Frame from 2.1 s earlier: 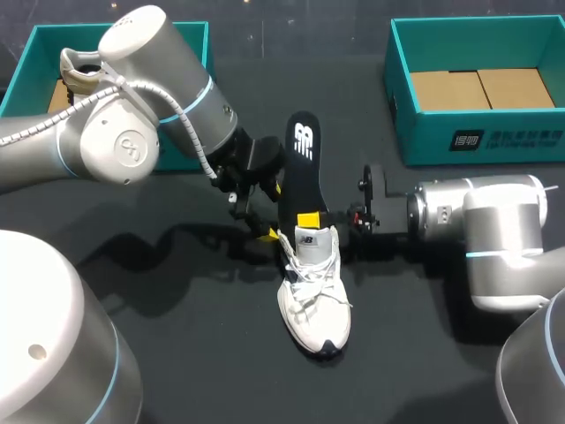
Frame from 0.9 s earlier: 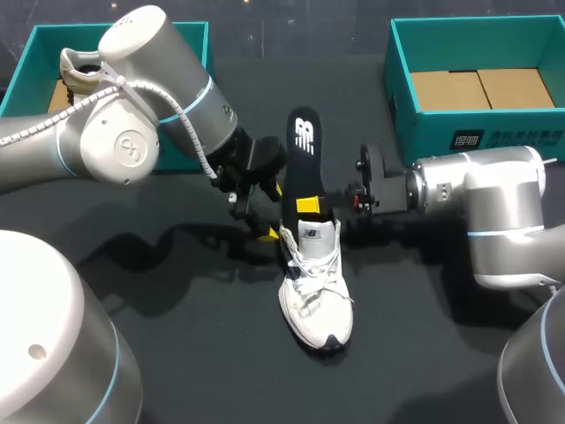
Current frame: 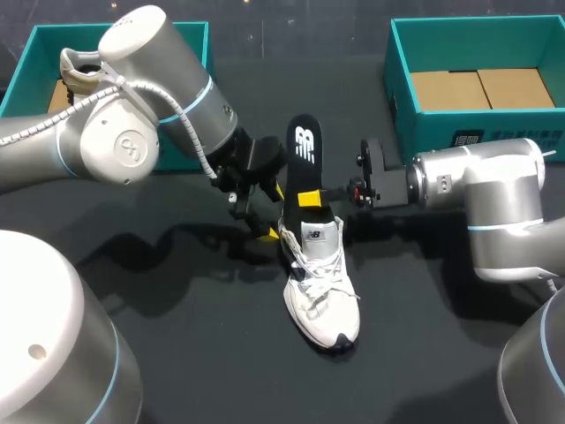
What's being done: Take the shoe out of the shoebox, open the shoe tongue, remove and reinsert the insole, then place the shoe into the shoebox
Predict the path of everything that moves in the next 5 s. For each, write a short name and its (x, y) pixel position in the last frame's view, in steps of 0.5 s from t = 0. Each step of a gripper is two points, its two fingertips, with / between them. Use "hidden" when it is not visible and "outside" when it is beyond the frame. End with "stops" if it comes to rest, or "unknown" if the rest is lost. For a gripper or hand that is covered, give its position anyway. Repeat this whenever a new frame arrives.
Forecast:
black insole with white logo: (306, 196) (307, 216) (310, 213) (311, 217) (313, 231) (313, 240) (313, 243) (314, 253) (315, 262) (316, 266) (316, 270)
robot's right gripper: (298, 200)/(297, 199) (298, 223)/(298, 222) (296, 209)/(295, 206) (295, 194)/(295, 193) (296, 213)/(296, 212) (295, 222)/(294, 220) (296, 200)/(296, 197) (297, 211)/(297, 210) (296, 222)/(295, 219) (300, 206)/(300, 203) (298, 222)/(298, 222)

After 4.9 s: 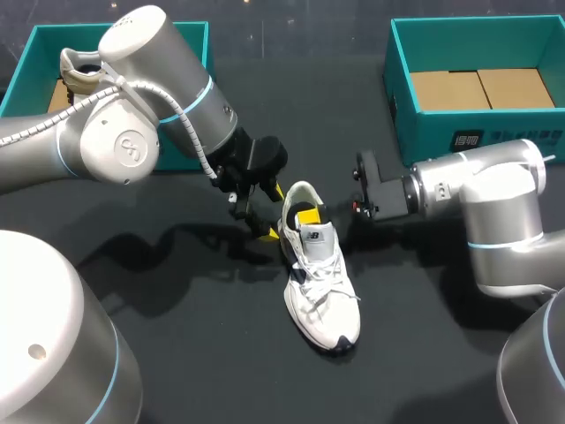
robot's left gripper: (278, 204)/(274, 239) (278, 204)/(273, 239) (272, 196)/(266, 232) (252, 186)/(243, 220) (225, 172)/(213, 205) (206, 163)/(189, 194) (177, 144)/(151, 172) (177, 142)/(148, 169) (150, 120)/(113, 146) stops
robot's right gripper: (298, 220)/(298, 220) (298, 218)/(300, 215) (308, 212)/(311, 208) (336, 207)/(339, 207) (373, 191)/(377, 196) (375, 180)/(385, 186) (362, 181)/(362, 181) (358, 182)/(358, 182) (321, 188)/(322, 188) (313, 192)/(313, 192) (306, 207)/(307, 207)

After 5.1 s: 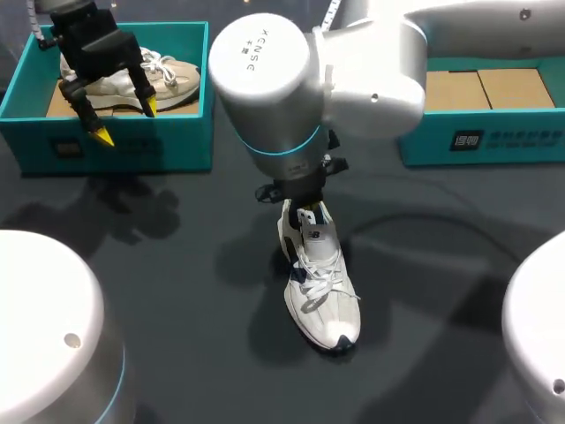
robot's right gripper: (309, 207)/(309, 207) (321, 219)/(322, 219) (320, 230)/(320, 229) (320, 221)/(320, 221) (321, 223)/(321, 223) (306, 216)/(306, 216) (305, 226)/(305, 226) (311, 230)/(311, 230) (310, 230)/(320, 228) (300, 234)/(318, 231) (291, 236)/(327, 230)

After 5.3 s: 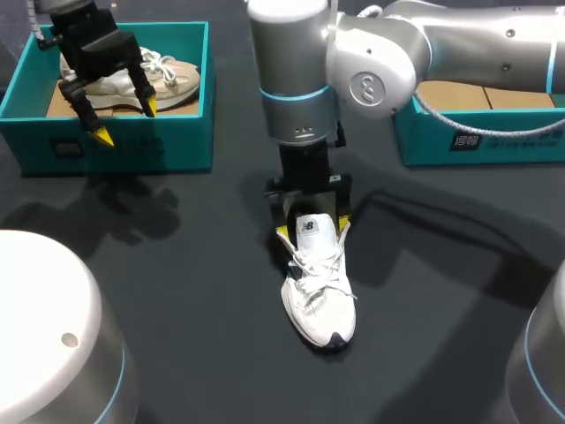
robot's right gripper: (288, 238)/(335, 230) (287, 239)/(335, 230) (290, 239)/(334, 231) (288, 240)/(337, 231) (294, 253)/(345, 247) (302, 274)/(340, 269) (312, 261)/(331, 257) (308, 244)/(321, 241) (307, 239)/(320, 234) (306, 232)/(318, 226) (313, 208)/(326, 187)

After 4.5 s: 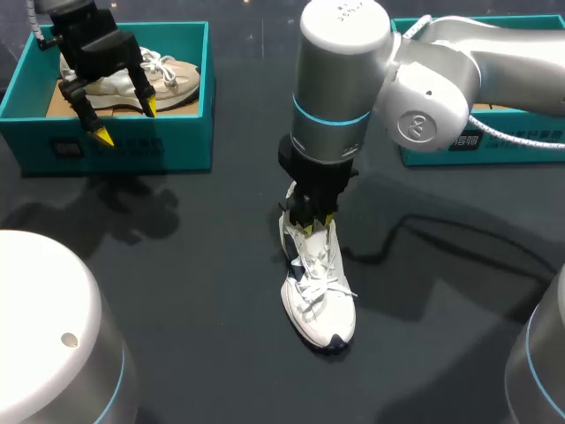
white sneaker with navy accents: (316, 267) (316, 267) (316, 267) (316, 267) (316, 267) (316, 267) (316, 266) (317, 264) (317, 261) (340, 231) (359, 205)
black insole with white logo: hidden (315, 269) (315, 269) (315, 269) (315, 269) (315, 269) (315, 269) (316, 266) (316, 264) (338, 234) (357, 207)
robot's right gripper: (306, 232)/(318, 226) (313, 208)/(326, 187) (318, 212)/(318, 171) (313, 206)/(297, 167) (306, 207)/(292, 169) (306, 215)/(300, 178) (309, 220)/(306, 185) (306, 215)/(305, 193) (300, 206)/(300, 200) (321, 167)/(320, 160) (328, 154)/(327, 148)

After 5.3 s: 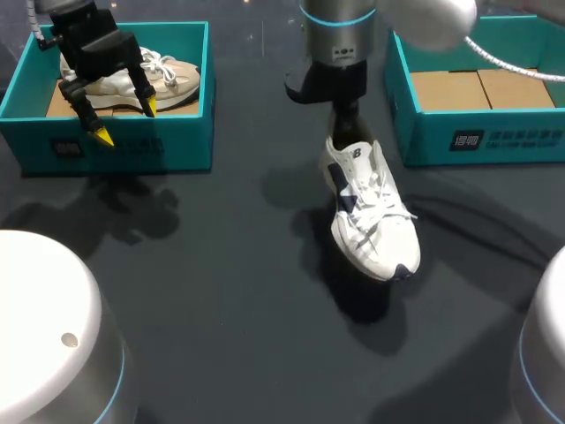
white sneaker with navy accents: (368, 193) (406, 153) (444, 112) (492, 72) (548, 43) (556, 54) (527, 55) (521, 41) (514, 24) (502, 28) (496, 43)
robot's right gripper: (345, 134)/(344, 127) (401, 59)/(400, 52) (427, 42)/(425, 35) (472, 10)/(471, 2) outside outside outside outside outside outside outside

